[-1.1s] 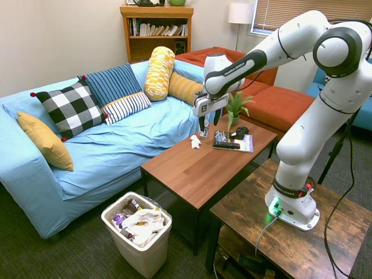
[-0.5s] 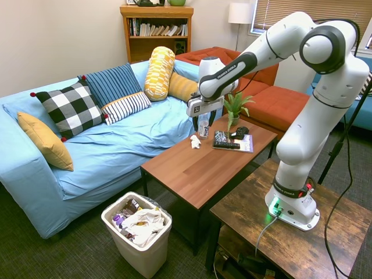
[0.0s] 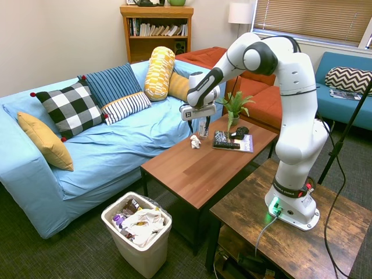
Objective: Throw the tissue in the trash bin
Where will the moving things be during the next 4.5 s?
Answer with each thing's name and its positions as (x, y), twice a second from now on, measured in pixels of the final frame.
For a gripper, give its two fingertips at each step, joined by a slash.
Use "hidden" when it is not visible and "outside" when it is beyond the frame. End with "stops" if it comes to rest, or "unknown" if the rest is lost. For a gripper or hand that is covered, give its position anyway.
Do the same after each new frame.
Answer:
crumpled white tissue: (195, 142) (195, 142) (195, 142) (195, 142) (195, 142) (194, 140) (181, 133) (161, 147) (142, 175) (140, 194)
robot gripper: (192, 133)/(206, 129) (190, 139)/(203, 135) (189, 143)/(203, 140) (190, 145)/(202, 142) (191, 145)/(200, 143) (193, 143)/(197, 141) (180, 136)/(182, 135) (160, 150)/(163, 148) (140, 177)/(143, 175) (135, 197)/(139, 193)

